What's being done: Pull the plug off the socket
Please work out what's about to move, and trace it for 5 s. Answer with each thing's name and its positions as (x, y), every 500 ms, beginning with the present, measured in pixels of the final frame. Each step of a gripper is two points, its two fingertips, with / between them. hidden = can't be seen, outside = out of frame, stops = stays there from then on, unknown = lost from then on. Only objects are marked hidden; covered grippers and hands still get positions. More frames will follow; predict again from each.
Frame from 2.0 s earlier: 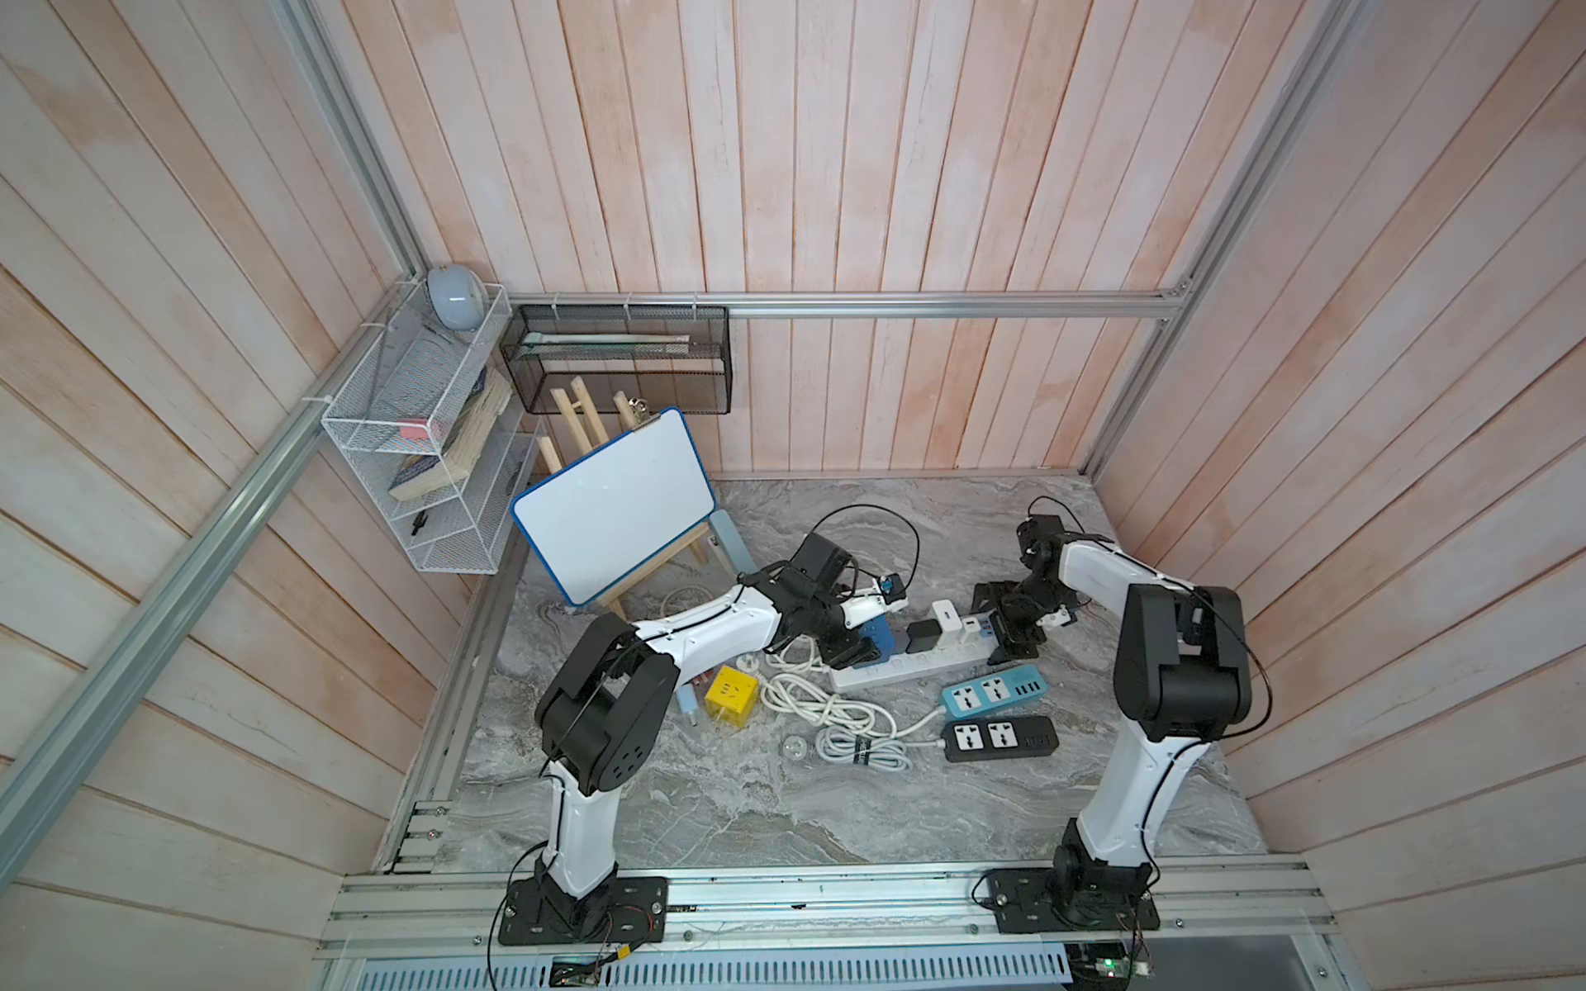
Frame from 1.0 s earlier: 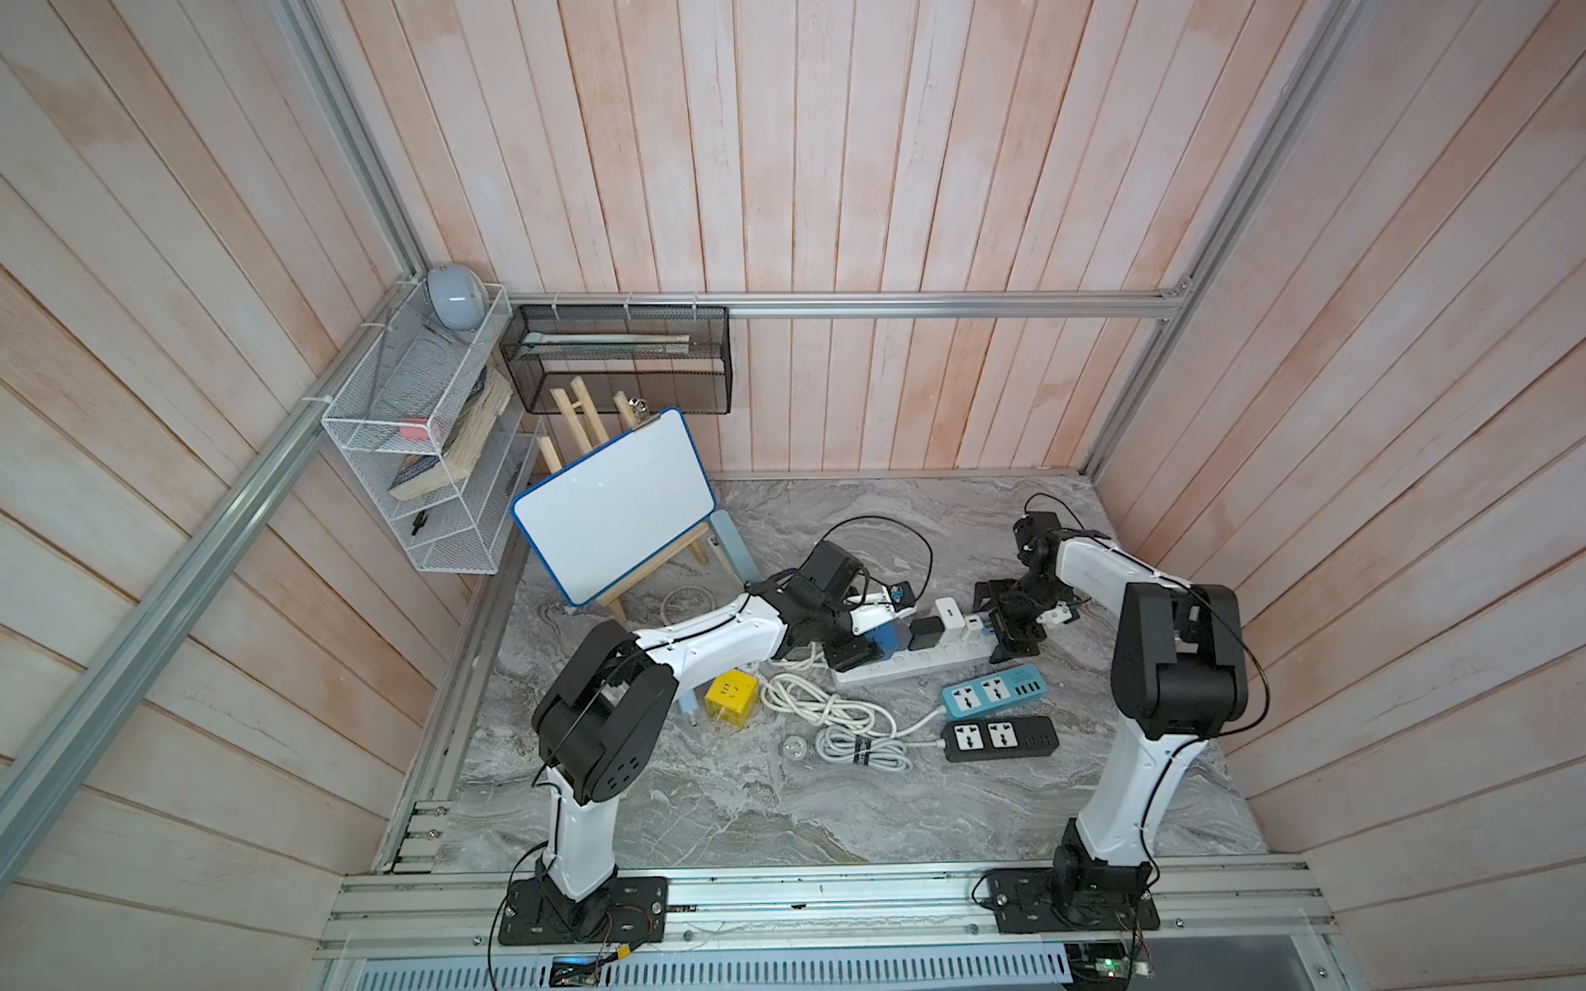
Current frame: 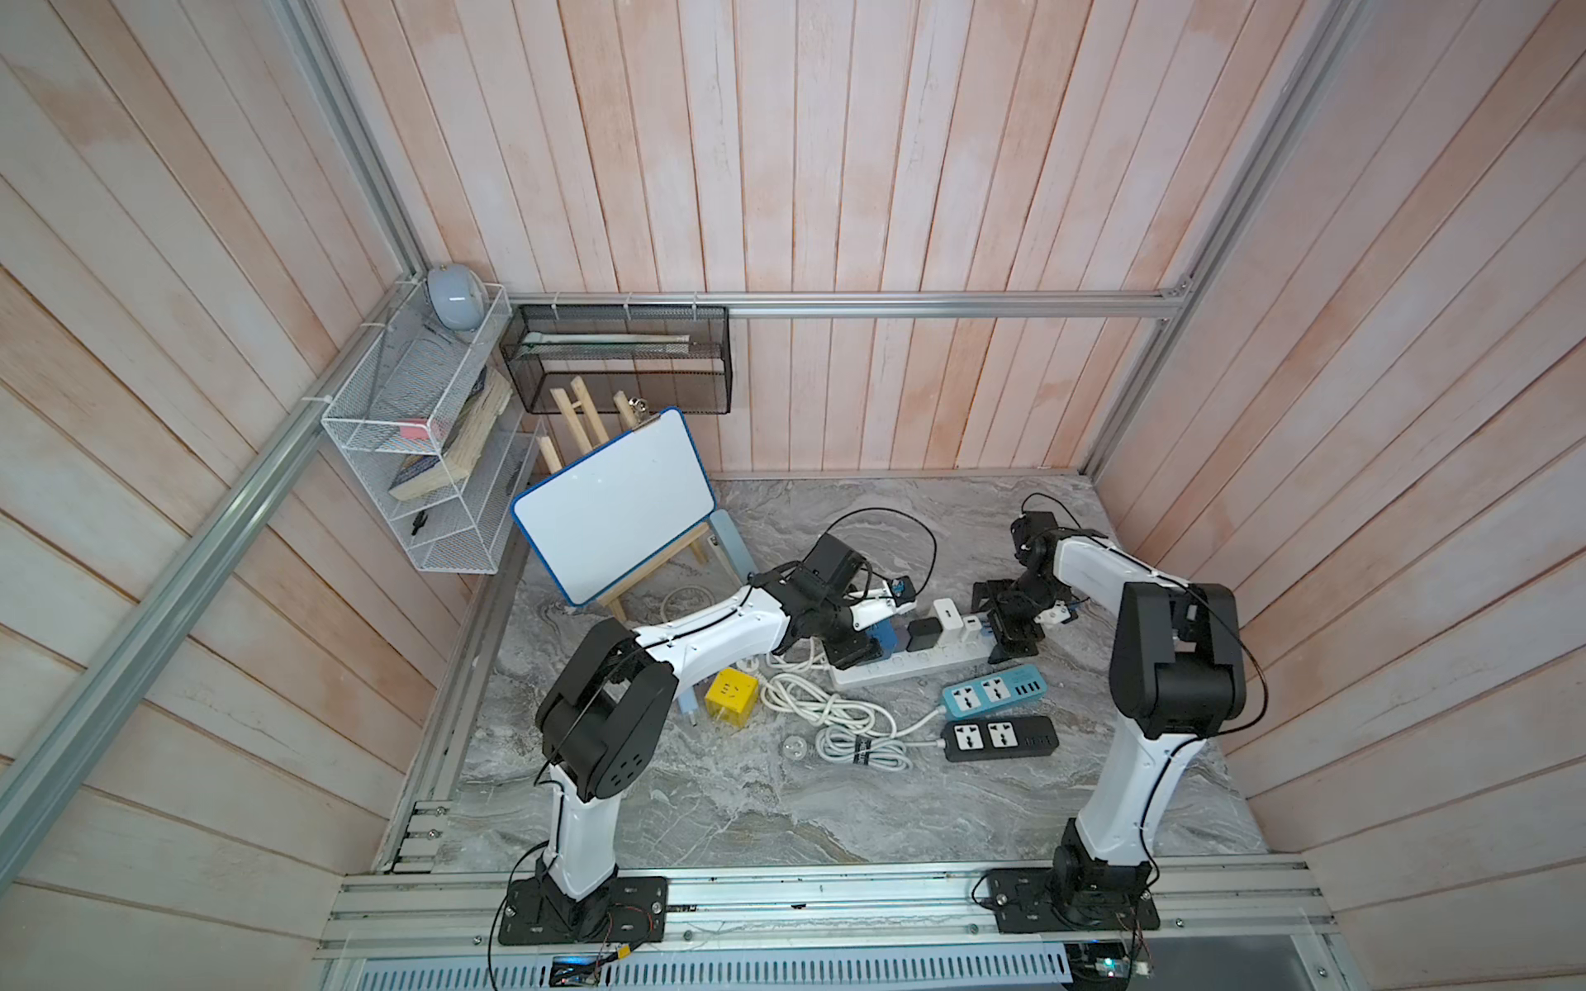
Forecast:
blue cube adapter: (877, 634) (875, 632) (875, 632) (875, 634) (864, 631) (857, 619) (828, 631) (769, 691) (729, 746) stops
robot's left gripper: (863, 617)/(877, 652) (861, 615)/(876, 648) (861, 614)/(876, 648) (861, 614)/(875, 650) (851, 618)/(865, 651) (847, 608)/(866, 639) (817, 599)/(848, 620) (752, 674)/(792, 686) (709, 735)/(751, 744) (706, 754)/(748, 765) (711, 750)/(751, 762)

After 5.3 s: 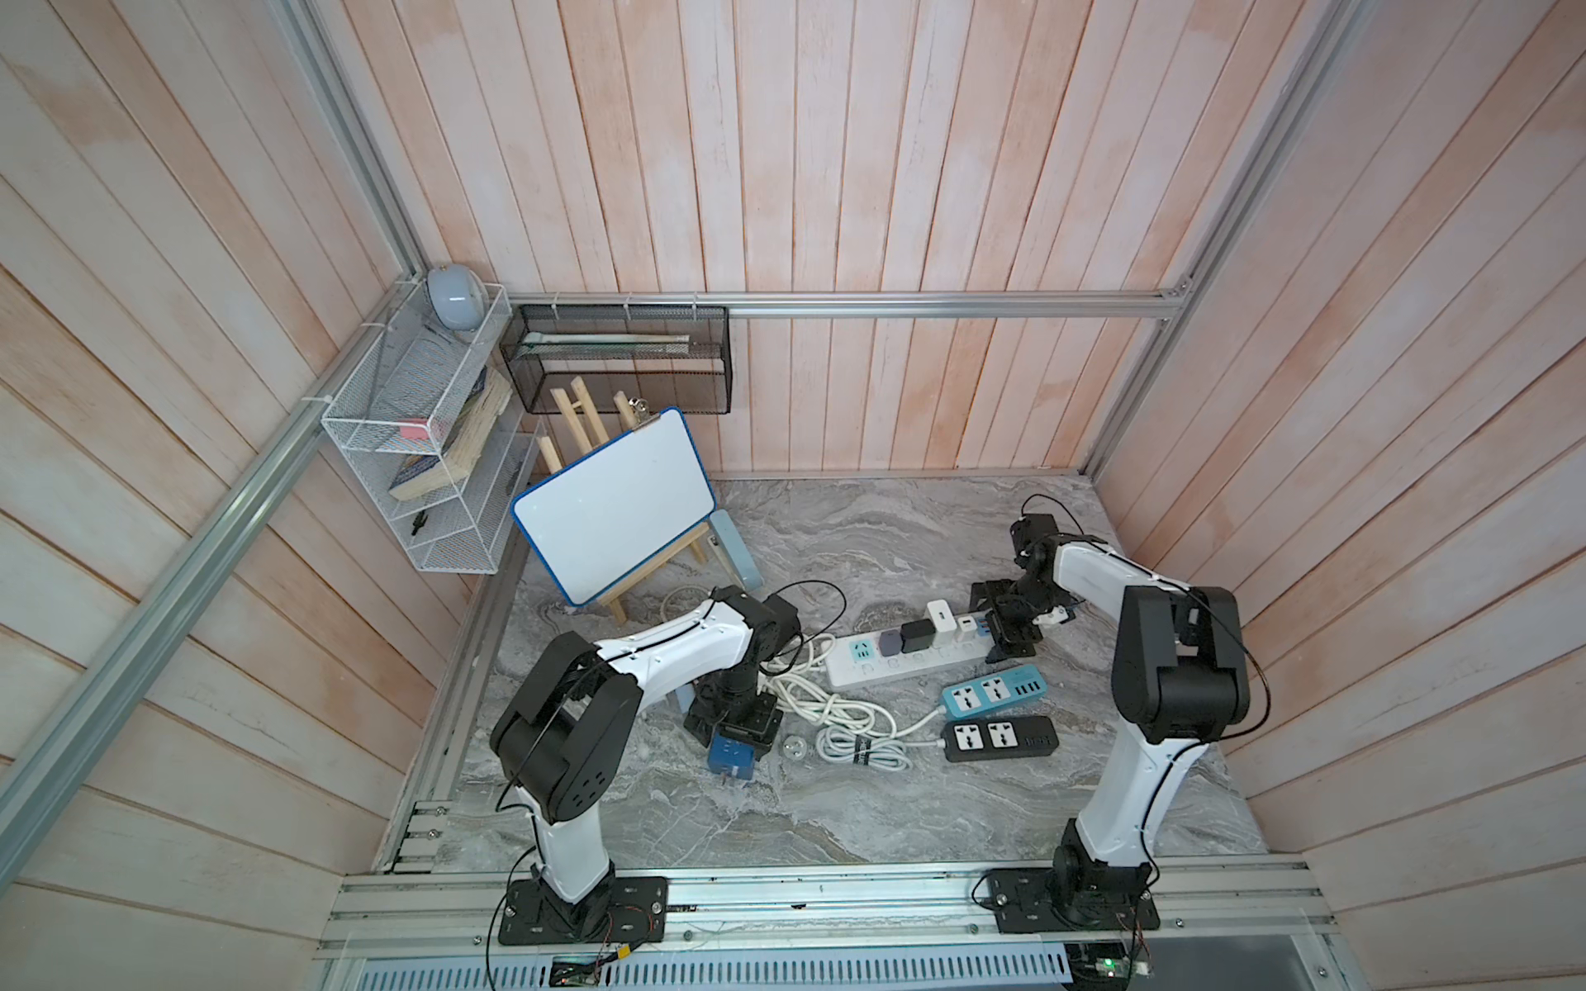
robot's left gripper: (708, 744)/(757, 760) (710, 742)/(760, 757) (728, 654)/(785, 670) (727, 574)/(793, 596) (826, 606)/(853, 642) (870, 625)/(884, 662) (882, 619)/(894, 652) (886, 635)/(895, 659) (888, 638)/(895, 653) (889, 637)/(895, 653) (894, 622)/(901, 638)

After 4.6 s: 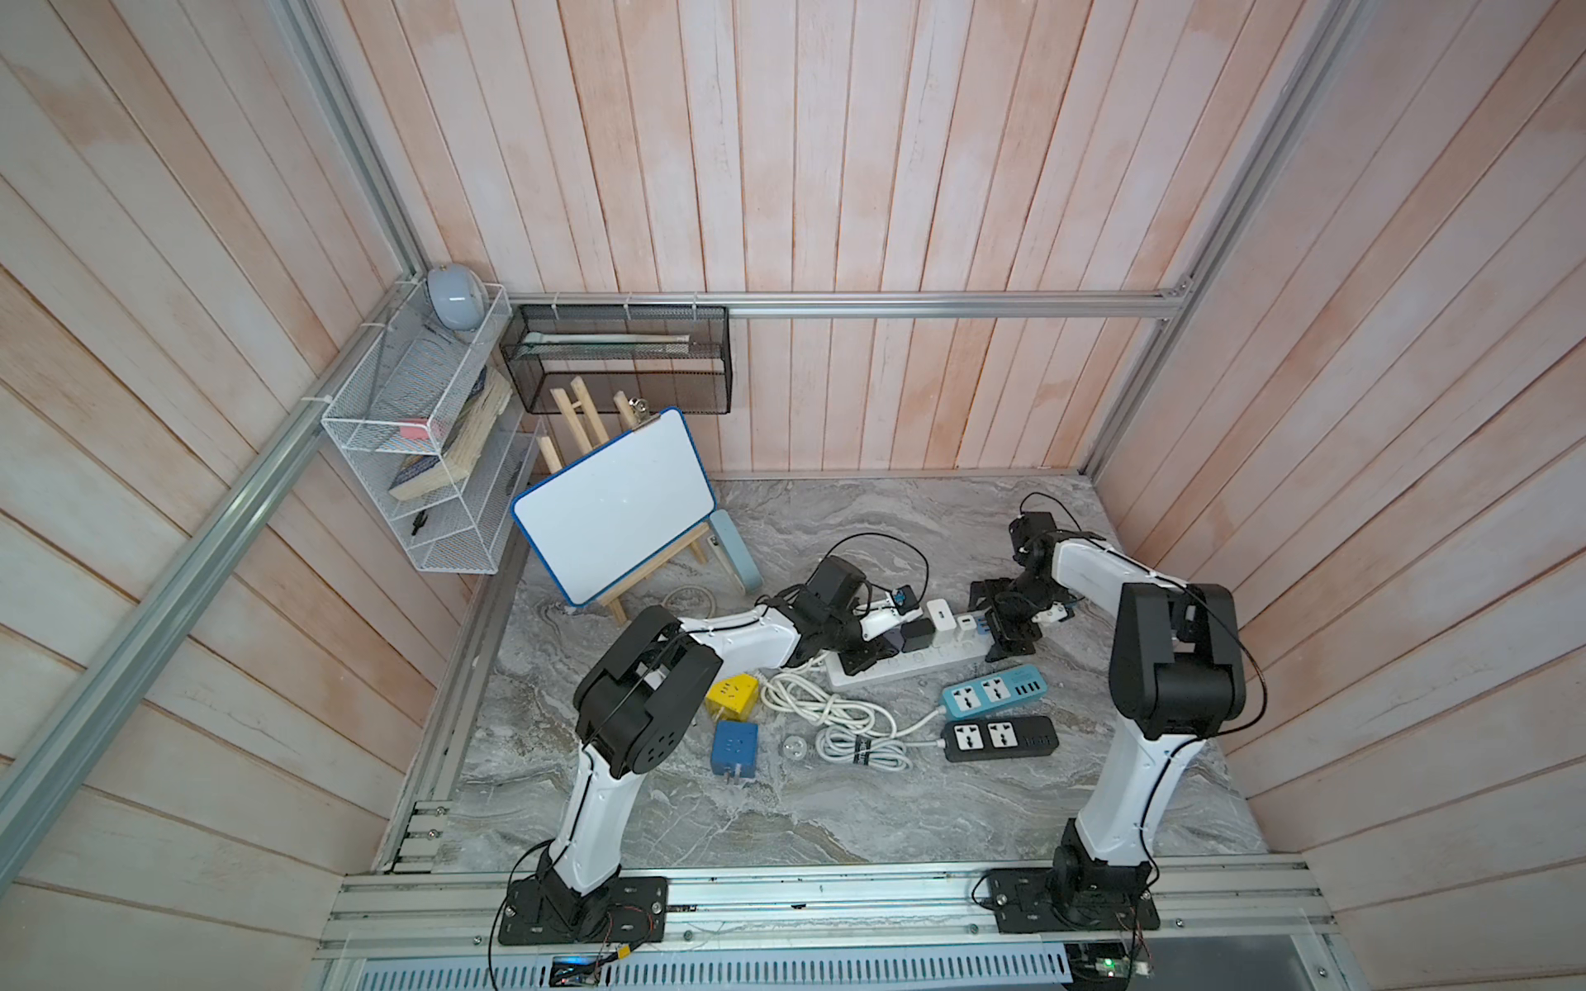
small gray plug: (890, 639) (893, 625) (888, 610) (846, 617) (818, 624) hidden hidden hidden (691, 748) stops
robot's left gripper: (889, 637)/(895, 652) (897, 616)/(904, 632) (893, 594)/(902, 611) (848, 605)/(862, 618) (775, 637)/(793, 640) (704, 699)/(724, 697) (675, 756)/(696, 754) (681, 756)/(701, 752) (682, 759)/(703, 755) (677, 759)/(706, 755) (699, 638)/(739, 634)

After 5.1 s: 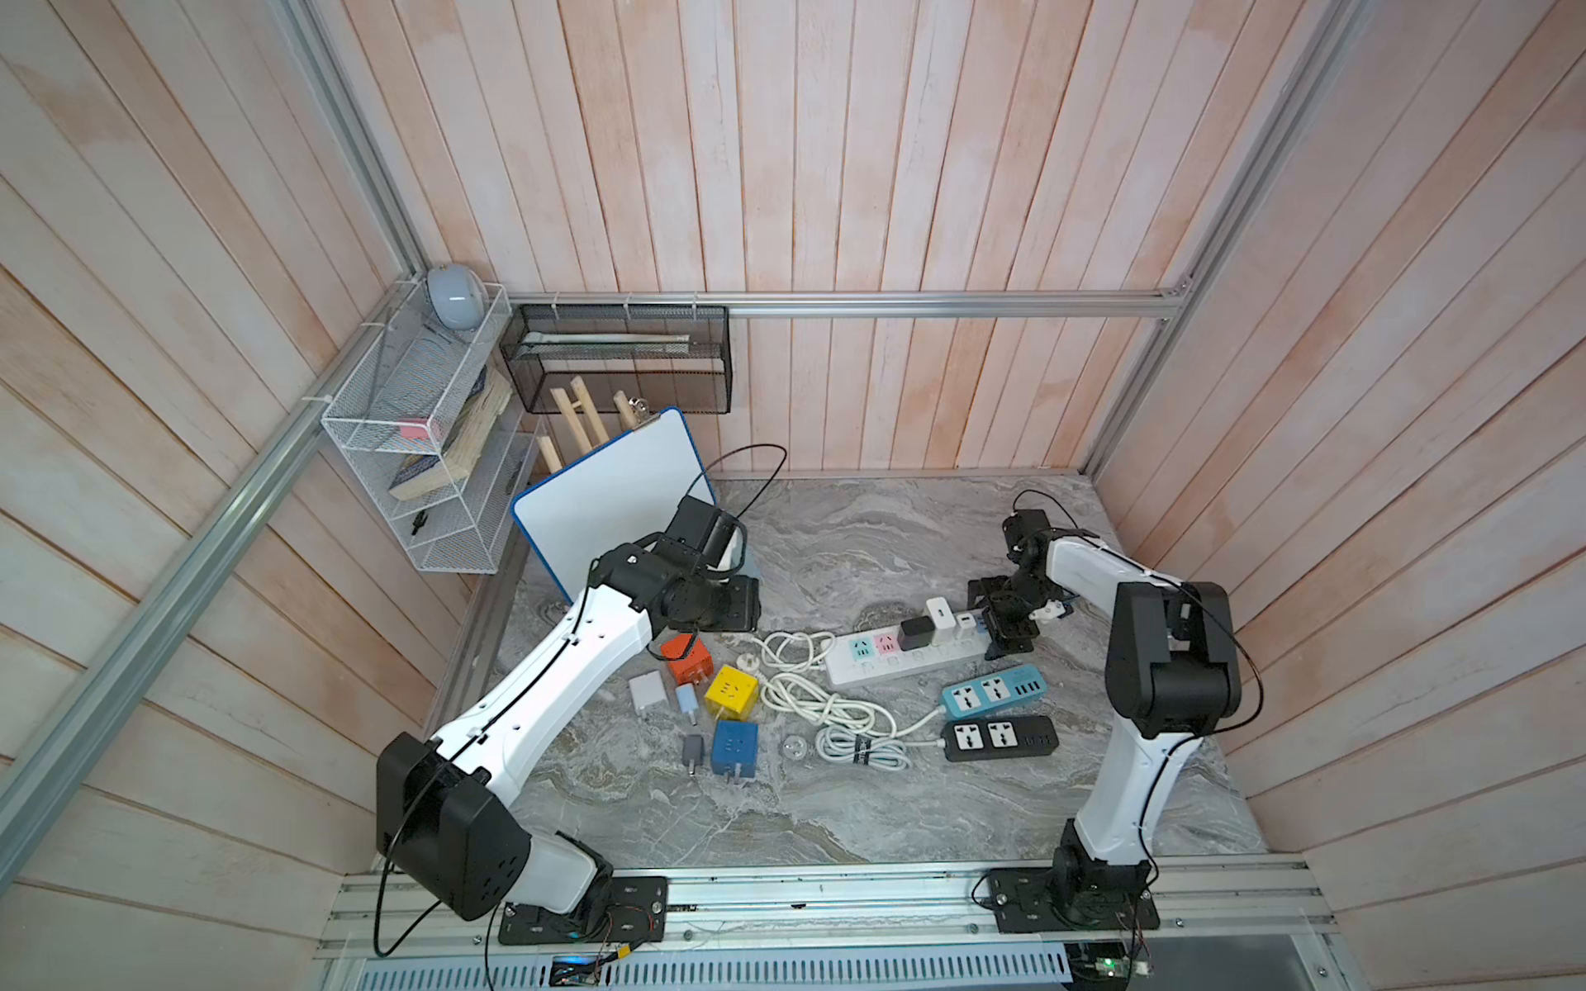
black plug: (917, 632) (917, 632) (917, 632) (917, 631) (917, 631) (917, 630) (920, 621) (926, 597) (907, 576) (835, 585) (724, 671)
robot's left gripper: (718, 613)/(760, 613) (849, 572)/(877, 598) (898, 611)/(916, 647) (907, 620)/(923, 651) (913, 630)/(921, 644) (914, 629)/(920, 645) (918, 621)/(925, 637) (923, 591)/(931, 608) (902, 570)/(913, 586) (825, 585)/(841, 592) (724, 673)/(743, 670)

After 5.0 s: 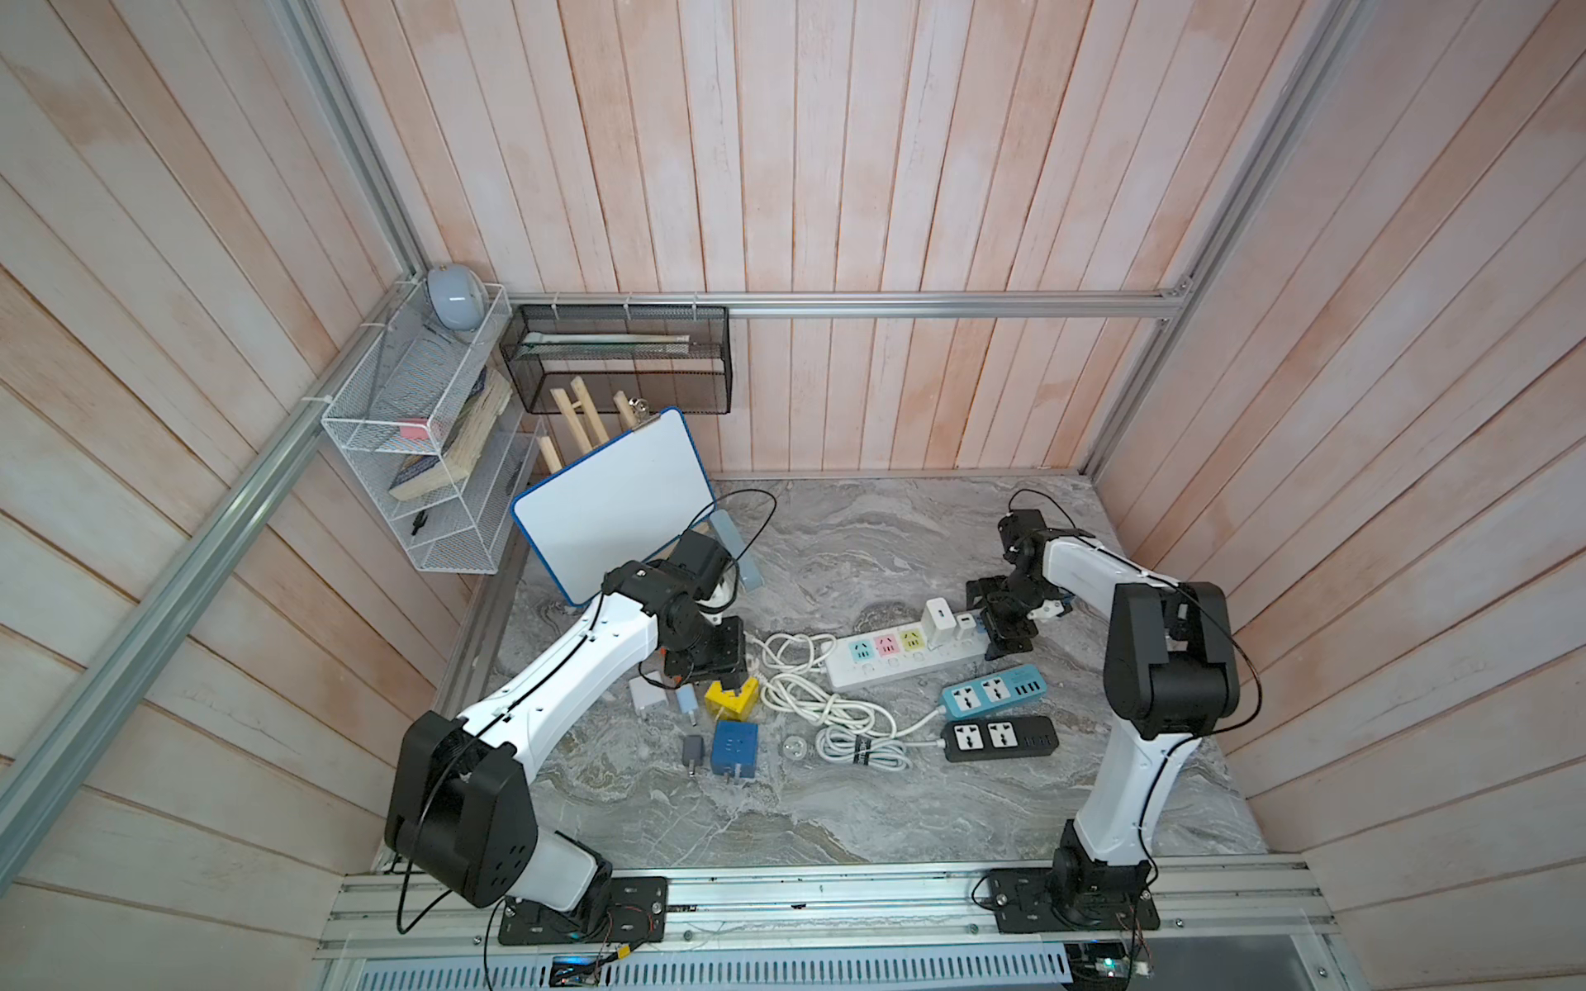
black plug: (724, 671) (686, 713) (665, 742) (667, 746) (667, 743) (667, 743) (667, 743) (667, 743) (667, 743) hidden hidden
robot's left gripper: (724, 673)/(743, 670) (665, 725)/(685, 718) (657, 754)/(677, 748) (659, 761)/(679, 756) (649, 759)/(683, 750) (679, 635)/(720, 630) (815, 575)/(848, 591) (889, 602)/(911, 633) (916, 595)/(935, 631) stops

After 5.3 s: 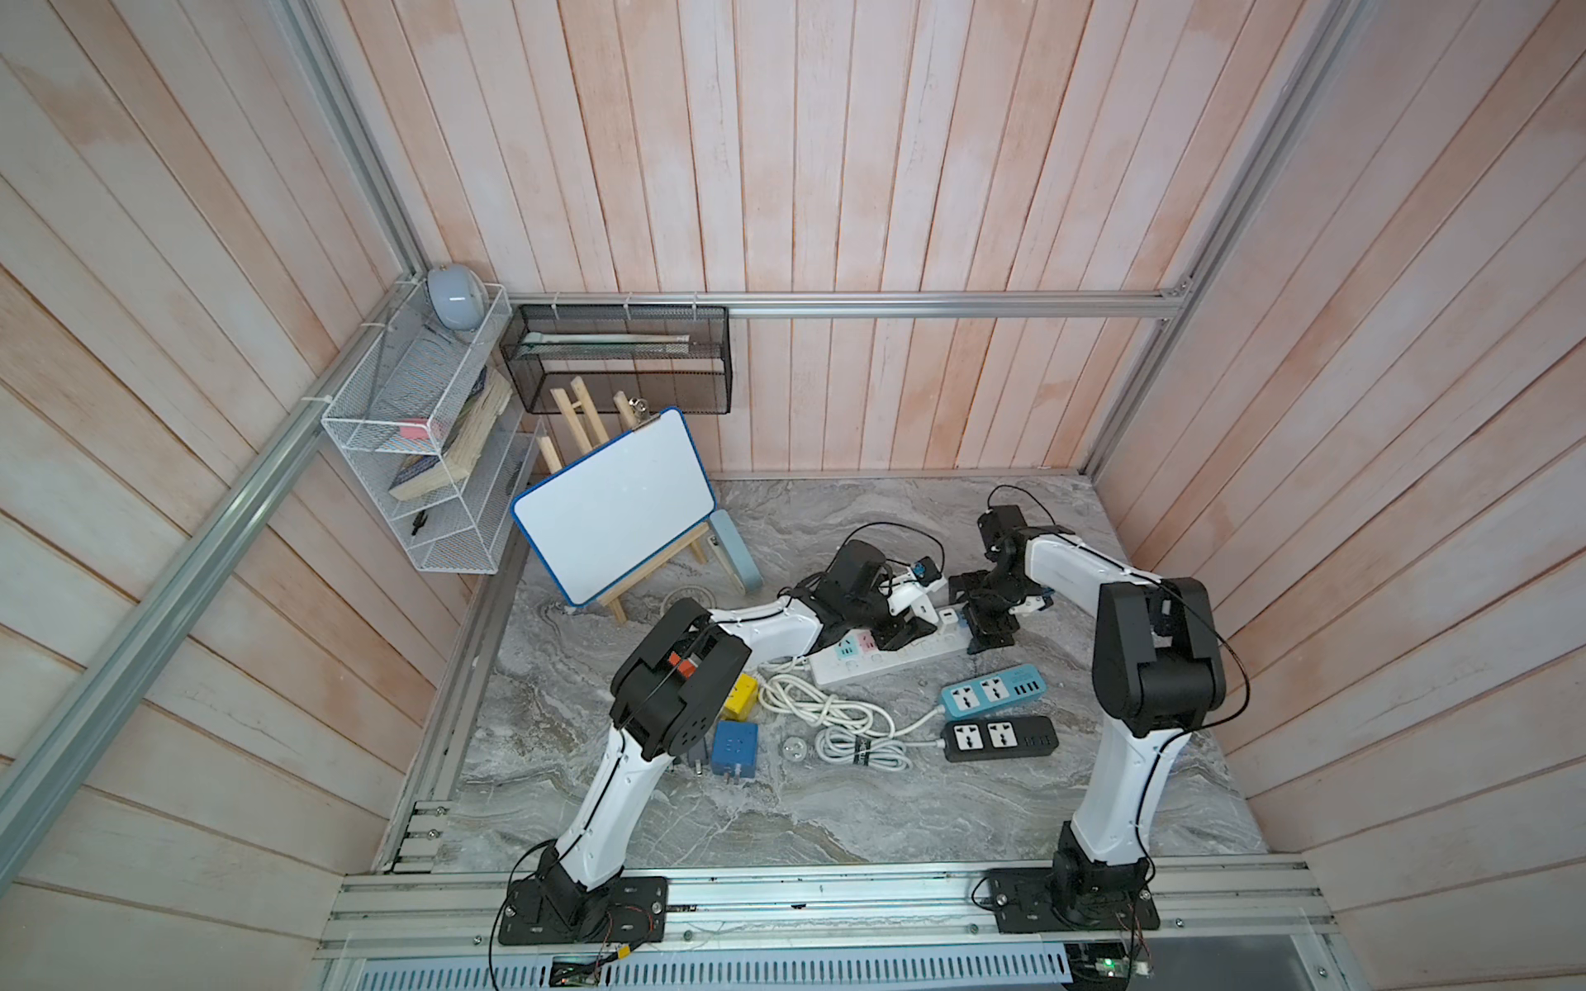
white plug: (924, 609) (922, 606) (920, 602) (931, 563) (890, 548) (781, 594) (680, 681) (641, 738) (631, 748) stops
robot's left gripper: (919, 601)/(933, 629) (919, 600)/(933, 629) (914, 596)/(929, 622) (933, 558)/(948, 586) (893, 523)/(921, 543) (755, 576)/(791, 576) (641, 689)/(678, 675) (615, 730)/(653, 714) (608, 748)/(645, 732) stops

